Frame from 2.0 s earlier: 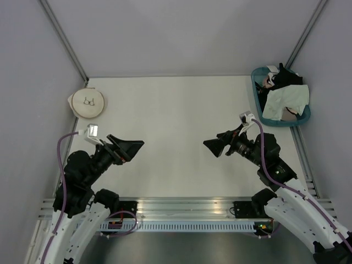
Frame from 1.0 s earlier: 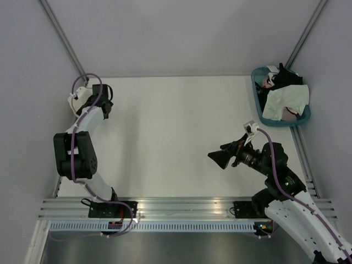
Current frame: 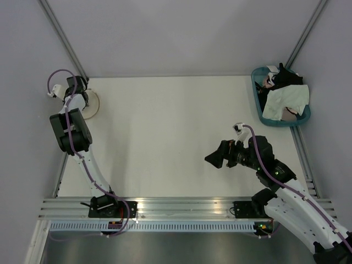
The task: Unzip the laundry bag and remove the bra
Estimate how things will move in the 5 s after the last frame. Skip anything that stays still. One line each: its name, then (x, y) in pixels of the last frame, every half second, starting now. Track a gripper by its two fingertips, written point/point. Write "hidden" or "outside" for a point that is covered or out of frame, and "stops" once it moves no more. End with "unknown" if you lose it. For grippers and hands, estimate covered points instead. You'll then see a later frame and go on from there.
round white mesh laundry bag: (85, 103) (85, 103) (85, 103) (87, 102) (90, 97) (112, 94) (178, 124) (190, 153) stops
robot's left gripper: (80, 106)/(80, 106) (77, 113)/(79, 105) (69, 120)/(74, 107) (75, 114)/(76, 110) (83, 109)/(83, 109) (118, 105)/(118, 105) (162, 126)/(162, 126) (153, 142)/(169, 147) (135, 133)/(153, 134) (139, 152)/(155, 152) (140, 161)/(154, 161)
robot's right gripper: (205, 158)/(218, 155) (206, 157)/(219, 154) (207, 158)/(219, 155) (207, 159)/(220, 156) (209, 159)/(221, 156) (212, 158)/(224, 153) (217, 149)/(231, 146) (216, 144)/(230, 143) (201, 143)/(215, 140) (195, 134)/(206, 129) (193, 140)/(207, 132)

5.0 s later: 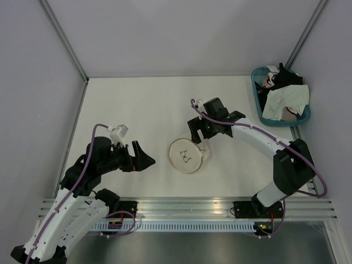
round white mesh laundry bag: (189, 155) (189, 155) (184, 161) (182, 153) (192, 150) (191, 149) (183, 150) (173, 150) (169, 152) stops
robot's left gripper: (140, 161)/(154, 160) (140, 162)/(154, 161) (141, 162)/(155, 162) (145, 166)/(157, 165) (151, 168)/(155, 160) (158, 163)/(161, 151) (169, 157)/(172, 145) (171, 147)/(171, 147) (167, 151)/(167, 151) stops
robot's right gripper: (193, 140)/(207, 133) (191, 138)/(204, 131) (185, 155)/(190, 150) (186, 148)/(186, 148) (202, 155)/(202, 155) (199, 149)/(199, 149) (190, 148)/(190, 148) (182, 149)/(182, 150) (183, 149)/(191, 151) (180, 178)/(188, 175) (176, 175)/(184, 171)

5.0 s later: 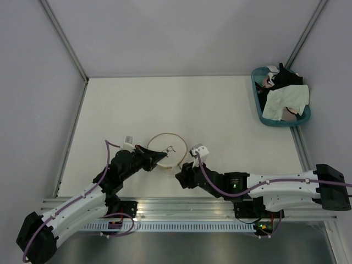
round white mesh laundry bag: (168, 154) (168, 155) (173, 159) (183, 159) (191, 160) (180, 172) (177, 176) (177, 176) (177, 175) (178, 172) (179, 166)
robot's left gripper: (166, 153)/(166, 153) (166, 154)/(166, 154) (170, 160)/(170, 160) (180, 164)/(180, 164) (165, 154)/(179, 157) (156, 171)/(167, 166) (160, 182)/(166, 172) (158, 183)/(166, 171) (163, 171)/(169, 162) (167, 166)/(167, 166) (167, 159)/(167, 159)
robot's right gripper: (176, 175)/(184, 171) (180, 166)/(180, 166) (194, 163)/(194, 163) (206, 159)/(206, 159) (214, 156)/(214, 156) (191, 180)/(191, 180) (170, 186)/(170, 186) (171, 181)/(171, 181) (170, 187)/(170, 187) (174, 186)/(174, 186) (193, 184)/(193, 184)

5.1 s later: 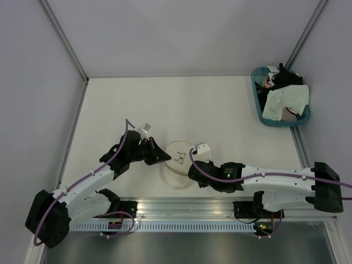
round white mesh laundry bag: (179, 164) (193, 152) (194, 152) (190, 159) (182, 170) (181, 170) (183, 168) (183, 169) (183, 168) (183, 165) (185, 162)
robot's left gripper: (170, 157)/(170, 157) (185, 150)/(185, 150) (167, 140)/(180, 140) (158, 173)/(168, 167) (162, 180)/(171, 171) (163, 182)/(171, 171) (169, 173)/(175, 162) (167, 171)/(173, 159) (176, 169)/(180, 161) (177, 161)/(177, 161) (176, 162)/(176, 162)
robot's right gripper: (200, 176)/(200, 176) (214, 155)/(214, 155) (218, 148)/(218, 148) (197, 175)/(197, 175) (175, 183)/(175, 183) (175, 178)/(175, 178) (181, 178)/(181, 178) (182, 178)/(182, 178) (181, 180)/(181, 180) (185, 182)/(185, 182) (207, 175)/(207, 175)

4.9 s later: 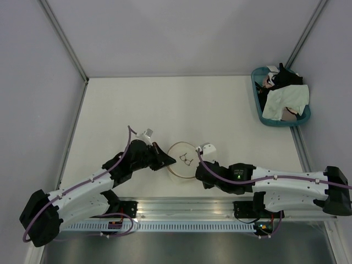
round white mesh laundry bag: (184, 162) (190, 162) (194, 161) (194, 161) (192, 161) (191, 161) (191, 161) (194, 161) (202, 160) (203, 158) (205, 157)
robot's left gripper: (175, 160)/(175, 160) (183, 163)/(183, 163) (187, 163)/(188, 164) (174, 159)/(183, 159) (138, 153)/(146, 149) (134, 160)/(142, 154) (131, 162)/(140, 156) (132, 162)/(141, 156) (137, 161)/(146, 155) (170, 156)/(181, 152) (192, 162)/(192, 162)
robot's right gripper: (203, 177)/(203, 177) (216, 162)/(216, 162) (213, 157)/(222, 155) (211, 145)/(232, 143) (176, 165)/(192, 156) (171, 153)/(182, 150) (181, 152)/(181, 152) (204, 144)/(204, 144) (224, 137)/(245, 141) (221, 142)/(241, 144) (205, 158)/(223, 157)

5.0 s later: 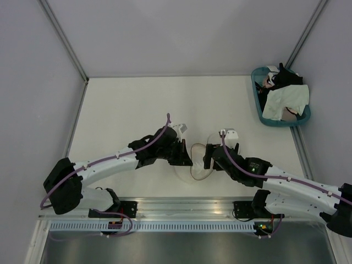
round white mesh laundry bag: (206, 157) (205, 159) (204, 160) (204, 162) (207, 165) (206, 165) (202, 167) stops
white bra: (196, 164) (191, 166) (191, 168) (190, 168) (216, 137) (260, 88) (277, 65) (314, 33) (288, 71) (290, 82) (293, 82)
robot's left gripper: (192, 163)/(192, 163) (179, 174)/(179, 174) (179, 174)/(179, 174) (177, 170)/(177, 170) (175, 168)/(175, 168) (175, 169)/(175, 169) (171, 169)/(171, 169) stops
robot's right gripper: (204, 158)/(221, 157) (195, 164)/(204, 162) (190, 166)/(190, 166) (189, 165)/(189, 165) (227, 125)/(227, 125) (271, 71)/(271, 71) (287, 51)/(287, 51) (337, 16)/(337, 16) (297, 56)/(297, 56) (282, 63)/(296, 74) (222, 97)/(237, 101)

